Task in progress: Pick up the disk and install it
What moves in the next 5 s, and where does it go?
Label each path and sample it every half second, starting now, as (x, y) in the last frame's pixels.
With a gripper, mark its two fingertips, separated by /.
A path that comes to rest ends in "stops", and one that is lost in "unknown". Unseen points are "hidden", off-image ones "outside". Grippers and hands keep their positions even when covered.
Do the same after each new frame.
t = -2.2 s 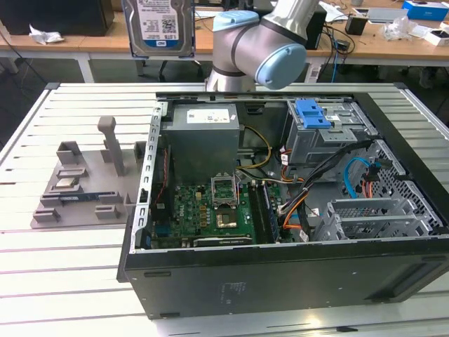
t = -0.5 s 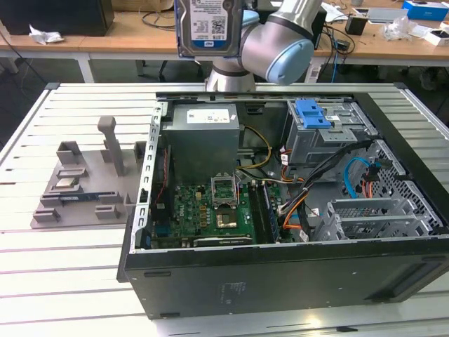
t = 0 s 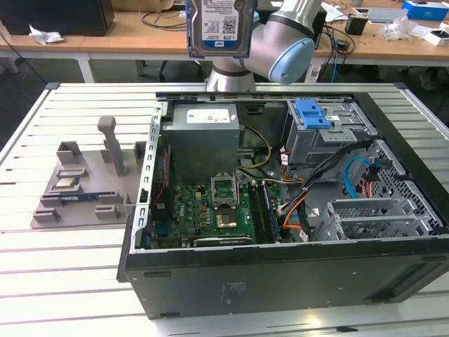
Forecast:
hard disk in blue caddy: (222, 13) (236, 13) (246, 13) (255, 13) (255, 14) (256, 14) (256, 15) (257, 15) (257, 17) (258, 19) (259, 21)

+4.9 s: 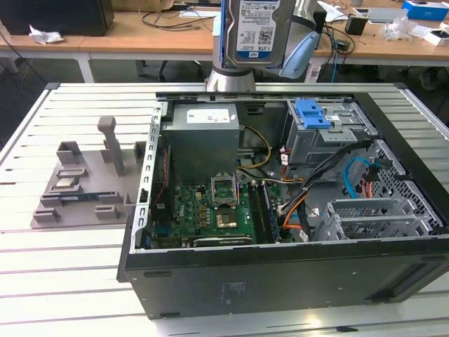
hard disk in blue caddy: (259, 21) (259, 22) (262, 28) (267, 38) (269, 40) (270, 42) (271, 45) (273, 49) (274, 53) (276, 56) (278, 59)
gripper: outside outside outside/(253, 3) (254, 8)/(258, 15) (255, 11)/(259, 19) (256, 13)/(260, 21) (257, 16)/(262, 24) (259, 20)/(264, 29) (261, 23)/(265, 33) (262, 27)/(267, 36) (264, 31)/(269, 41)

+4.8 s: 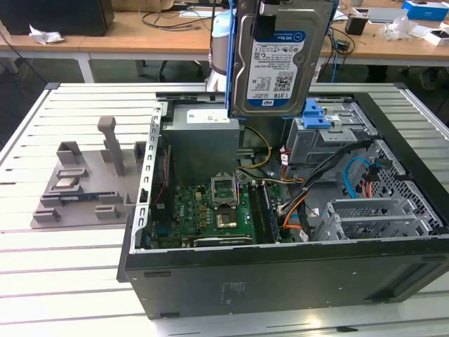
hard disk in blue caddy: (278, 58) (279, 61) (281, 64) (283, 69) (286, 73) (288, 77) (290, 82) (293, 87) (296, 93) (299, 99) (301, 104)
gripper: (263, 30)/(268, 40) (264, 33)/(270, 43) (266, 36)/(271, 47) (268, 41)/(273, 52) (270, 45)/(276, 58) (272, 50)/(278, 63) (273, 54)/(280, 67) (275, 58)/(282, 72) (278, 64)/(285, 79) (280, 71)/(288, 87) (283, 77)/(291, 95)

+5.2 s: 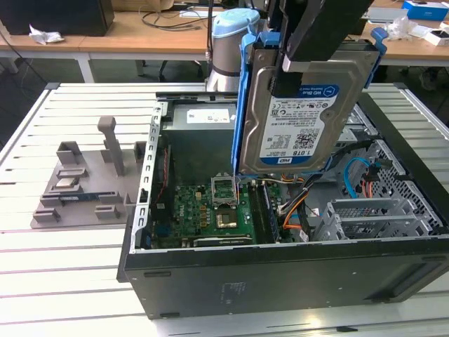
hard disk in blue caddy: (302, 107) (303, 108) (304, 108) (314, 108) (328, 109) (338, 113) (349, 117) (361, 122) (371, 127) (380, 128) (387, 128)
gripper: (284, 78)/(292, 96) (285, 79)/(291, 97) (285, 79)/(291, 97) (298, 80)/(305, 98) (311, 80)/(320, 98) (322, 85)/(331, 103) (333, 85)/(343, 104) (342, 93)/(352, 111) (357, 100)/(368, 119) (365, 102)/(377, 120) (372, 103)/(384, 121)

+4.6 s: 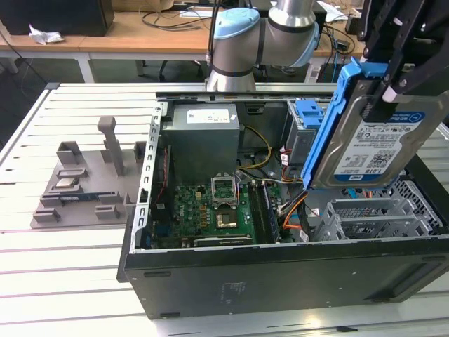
hard disk in blue caddy: (382, 128) (388, 129) (394, 129) (400, 130) (404, 130) (408, 131) (412, 132) (415, 135) (416, 139) (417, 143) (419, 146)
gripper: (367, 102)/(379, 120) (374, 103)/(386, 121) (381, 103)/(393, 122) (386, 104)/(399, 122) (390, 105)/(403, 123) (395, 105)/(408, 123) (399, 106)/(412, 124) (402, 109)/(416, 127) (403, 113)/(416, 131) (404, 118)/(417, 136) (405, 122)/(418, 140)

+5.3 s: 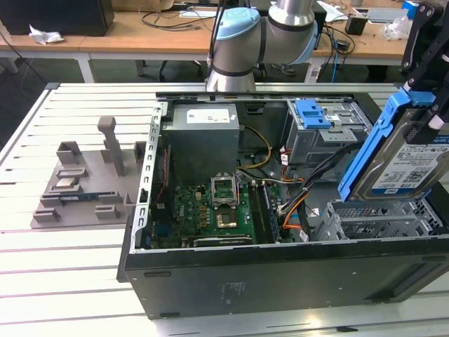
hard disk in blue caddy: (420, 149) (420, 149) (420, 149) (420, 149) (413, 159) (407, 168) (404, 171) (400, 176) (396, 182) (387, 194) (378, 207)
gripper: (406, 123)/(419, 141) (407, 123)/(420, 141) (407, 123)/(420, 141) (407, 124)/(420, 142) (401, 136)/(413, 154) (396, 142)/(408, 160) (394, 146)/(405, 164) (390, 153)/(401, 170) (385, 159)/(396, 177) (381, 166)/(390, 184) (377, 171)/(387, 189)

